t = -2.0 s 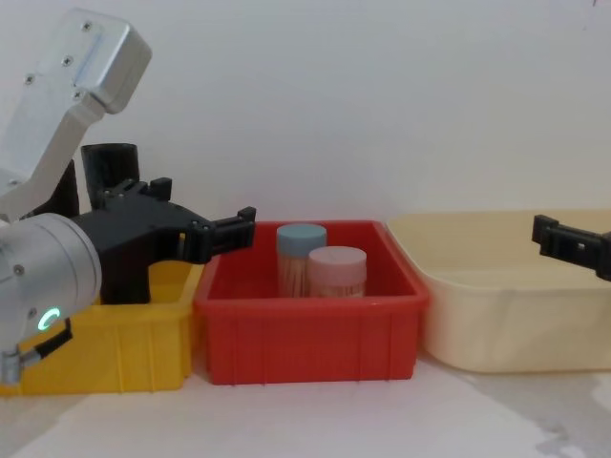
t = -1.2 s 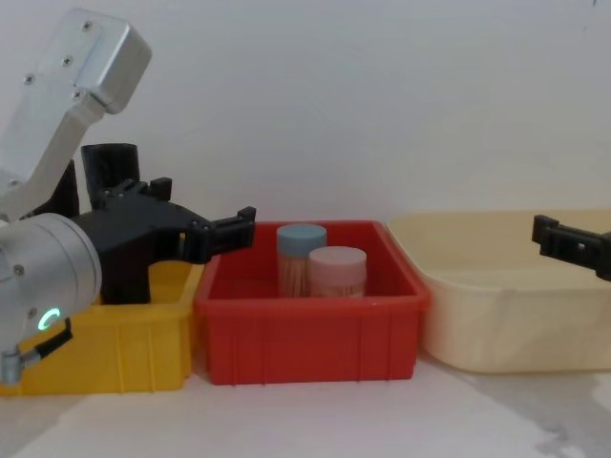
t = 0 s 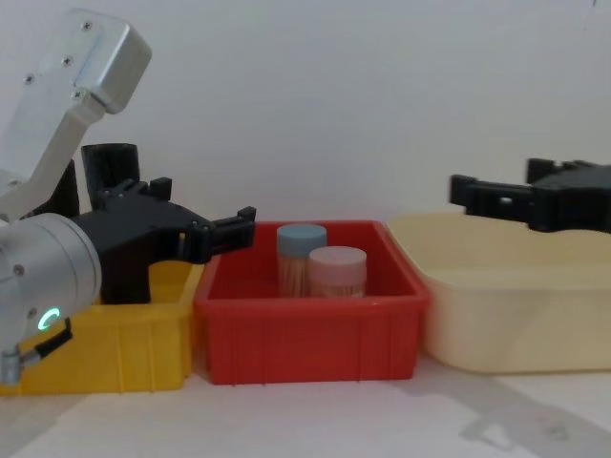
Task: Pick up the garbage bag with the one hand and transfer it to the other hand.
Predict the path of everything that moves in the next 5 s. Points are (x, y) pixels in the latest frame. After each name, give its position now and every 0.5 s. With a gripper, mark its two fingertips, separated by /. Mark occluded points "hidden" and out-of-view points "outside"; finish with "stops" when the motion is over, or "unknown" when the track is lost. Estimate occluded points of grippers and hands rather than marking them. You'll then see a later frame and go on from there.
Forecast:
pink-lidded toothpick jar: (337, 295) (337, 295) (337, 295) (337, 295) (336, 295) (333, 294) (340, 271) (390, 214) (490, 297) (496, 299) (496, 299)
right gripper: (457, 191)/(535, 174) (368, 204)/(438, 178) (319, 233)/(386, 199) (299, 259)/(363, 219) (294, 273)/(352, 234) (301, 270)/(345, 242) (310, 244)/(355, 218) (360, 144)/(406, 122) (444, 101)/(491, 81) (483, 137)/(533, 114) (489, 151)/(551, 121)

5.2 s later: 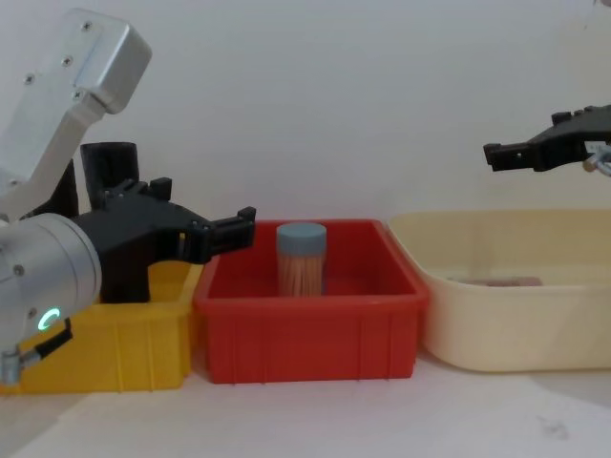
black garbage bag roll: (55, 250) (55, 250) (55, 250) (55, 250) (55, 250) (55, 250) (58, 245) (65, 231) (73, 218) (156, 135) (239, 53)
left gripper: (248, 228)/(162, 194) (248, 228)/(162, 194) (235, 223)/(148, 191) (180, 223)/(94, 194) (114, 223)/(34, 199) (81, 216)/(18, 201) (81, 205)/(33, 194) (83, 186)/(41, 178) (85, 168)/(49, 162) outside outside

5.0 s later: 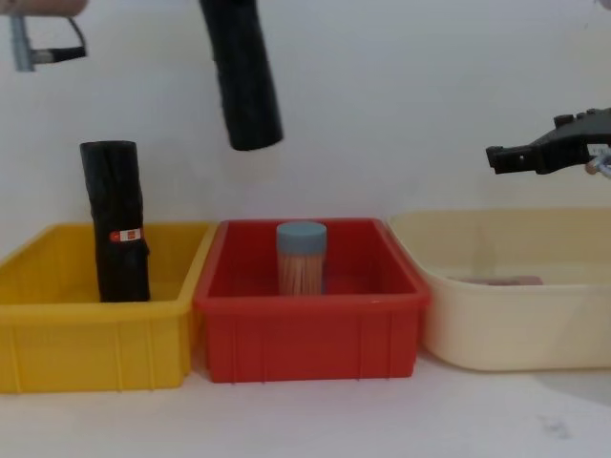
black garbage bag roll: (239, 53) (298, 89) (321, 103) (326, 107) (325, 108) (325, 109) (328, 106) (333, 103) (340, 104) (358, 115) (386, 127)
left gripper: outside (299, 24)/(276, 21) (324, 42)/(300, 39) (330, 46)/(306, 42) (331, 47)/(308, 43) (332, 48)/(309, 44) (333, 48)/(310, 44) (334, 48)/(311, 44) (331, 48)/(315, 44) (318, 45)/(336, 47) (307, 43)/(355, 50)
right gripper: (493, 158)/(560, 126) (487, 152)/(554, 120) (465, 130)/(529, 101) (422, 118)/(478, 95) (368, 134)/(410, 117) (313, 150)/(343, 140) (304, 151)/(329, 142) (306, 148)/(327, 140) (311, 146)/(330, 139) (327, 147)/(347, 140) (355, 149)/(374, 142)

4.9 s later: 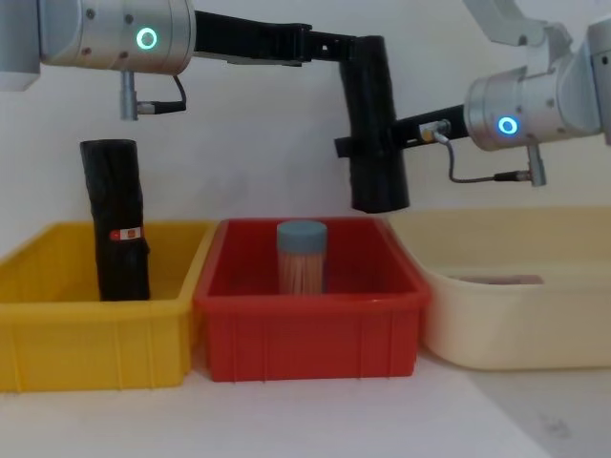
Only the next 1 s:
black garbage bag roll: (372, 125) (440, 156) (509, 218)
right gripper: (341, 147)/(360, 140) (411, 159)/(430, 152) (482, 174)/(502, 166)

